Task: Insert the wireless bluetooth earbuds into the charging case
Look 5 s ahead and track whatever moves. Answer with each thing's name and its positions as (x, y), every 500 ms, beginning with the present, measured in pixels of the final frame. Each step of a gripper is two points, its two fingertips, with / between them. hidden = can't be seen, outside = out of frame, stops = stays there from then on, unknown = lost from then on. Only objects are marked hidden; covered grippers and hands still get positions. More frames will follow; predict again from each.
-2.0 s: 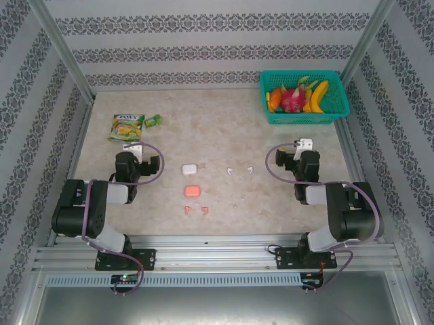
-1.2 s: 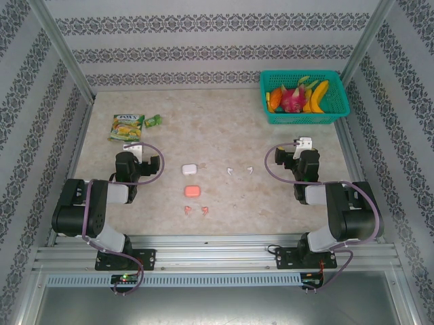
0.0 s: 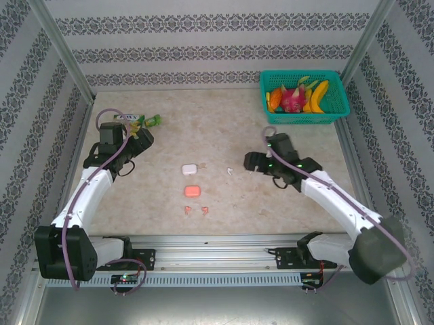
coral charging case: (193, 192) (193, 192) (193, 192) (193, 192) (193, 192) (193, 192) (192, 192) (192, 192) hidden hidden (220, 135)
robot's left gripper: (129, 151)/(148, 137) (133, 159)/(150, 143) (126, 159)/(142, 142) (125, 160)/(141, 142) (125, 160)/(140, 142) (125, 160)/(140, 142) (125, 160)/(140, 142) (125, 160)/(141, 142) (128, 159)/(143, 141) (138, 158)/(151, 141) (165, 149)/(179, 137)
robot's right gripper: (249, 161)/(268, 165) (196, 180)/(217, 179) (187, 188)/(209, 186) (185, 189)/(205, 187) (187, 191)/(206, 190) (185, 194)/(204, 193) (185, 193)/(203, 192) (186, 193)/(202, 192) (187, 193)/(201, 192) (199, 175)/(213, 176) (214, 136)/(225, 143)

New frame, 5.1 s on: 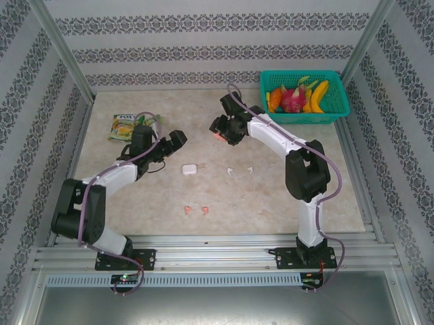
robot's left gripper: (171, 149)/(185, 138) (199, 138)/(212, 131) (208, 137)/(217, 133) (212, 135)/(219, 132) (214, 134)/(219, 132) (213, 135)/(219, 133) (214, 135)/(220, 132) (215, 135)/(219, 133) (215, 140)/(221, 137) (215, 139)/(221, 137) (216, 136)/(220, 135)

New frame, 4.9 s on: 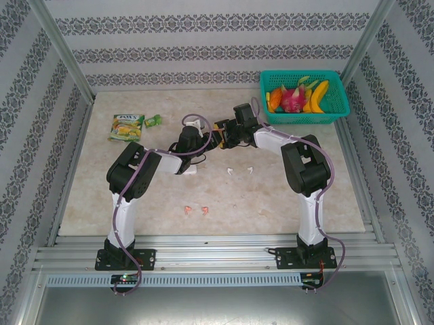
coral charging case: (220, 135) (220, 135) (214, 129) (209, 123) (208, 123) (210, 127) (211, 126) stops
robot's left gripper: (216, 137)/(220, 135) (217, 135)/(220, 134) (217, 135)/(220, 134) (208, 131)/(210, 130) (209, 126)/(211, 125) (209, 129)/(211, 128) (209, 128)/(210, 127) stops
robot's right gripper: (215, 129)/(218, 142) (216, 128)/(219, 140) (216, 125)/(220, 142) (244, 116)/(249, 132) (222, 128)/(231, 135) (214, 130)/(223, 135) (221, 130)/(229, 137) (224, 131)/(230, 137) (216, 128)/(220, 131) (215, 128)/(217, 130) (215, 127)/(215, 128)

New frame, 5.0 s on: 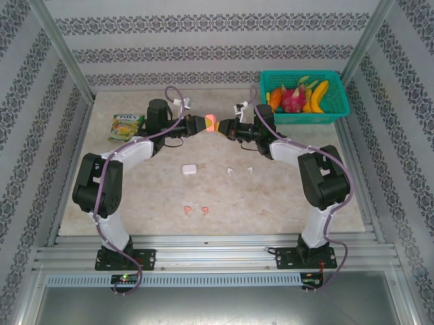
coral charging case: (211, 123) (214, 121) (220, 127) (222, 129) (222, 131) (221, 135) (219, 138) (218, 140) (218, 139) (217, 143) (192, 131)
robot's left gripper: (210, 125)/(211, 124) (208, 127)/(215, 124) (192, 107)/(209, 107) (188, 115)/(205, 123) (199, 128)/(209, 135) (207, 134)/(213, 139) (210, 140)/(214, 143) (211, 142)/(214, 145) (213, 145)/(215, 147) (213, 147)/(214, 149) (193, 137)/(195, 139)
robot's right gripper: (215, 127)/(215, 128) (217, 127)/(217, 127) (229, 131)/(229, 131) (228, 132)/(228, 132) (229, 132)/(229, 132) (223, 136)/(223, 136) (222, 138)/(222, 138) (222, 139)/(222, 139) (222, 138)/(222, 138) (221, 140)/(228, 133) (228, 130)/(247, 122)

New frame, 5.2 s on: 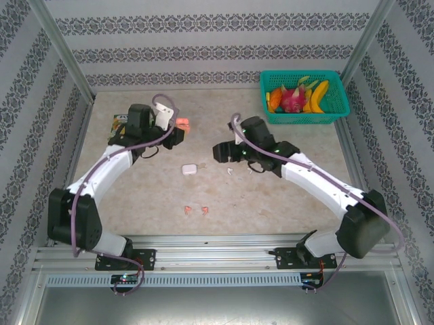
coral charging case: (182, 126) (150, 123) (128, 118) (123, 118) stops
robot's left gripper: (182, 131)/(185, 133) (152, 126)/(156, 126) (127, 123)/(132, 122) stops
robot's right gripper: (216, 151)/(232, 148) (193, 190)/(209, 190) (178, 201)/(193, 202) (180, 205)/(193, 207) (182, 205)/(194, 209) (184, 206)/(195, 209) (185, 206)/(195, 209) (186, 207)/(195, 209) (185, 208)/(194, 210) (186, 208)/(193, 210) (186, 205)/(192, 206)

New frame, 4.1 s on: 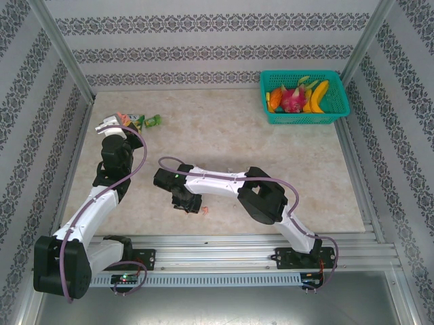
coral charging case: (124, 120) (124, 120) (125, 120) (130, 121) (154, 126) (179, 133) (200, 130) (207, 125) (186, 122) (166, 119) (160, 118)
coral earbud: (188, 210) hidden hidden hidden hidden hidden hidden (209, 160) (200, 162) stops
robot's left gripper: (124, 125)/(129, 123) (124, 125)/(129, 123) (124, 125)/(129, 123) (129, 125)/(133, 124) (155, 130)/(159, 130) (182, 140)/(185, 142) (203, 135)/(207, 139) (208, 128)/(212, 132) (185, 125)/(190, 127) (167, 126)/(172, 127) (161, 123)/(166, 124)
robot's right gripper: (185, 208)/(194, 210) (186, 208)/(193, 210) (187, 202)/(194, 204) (201, 185)/(208, 187) (217, 160)/(223, 163) (227, 142)/(233, 144) (228, 119)/(235, 122) (230, 116)/(236, 118) (228, 138)/(237, 141) (201, 154)/(210, 158) (200, 156)/(212, 158)

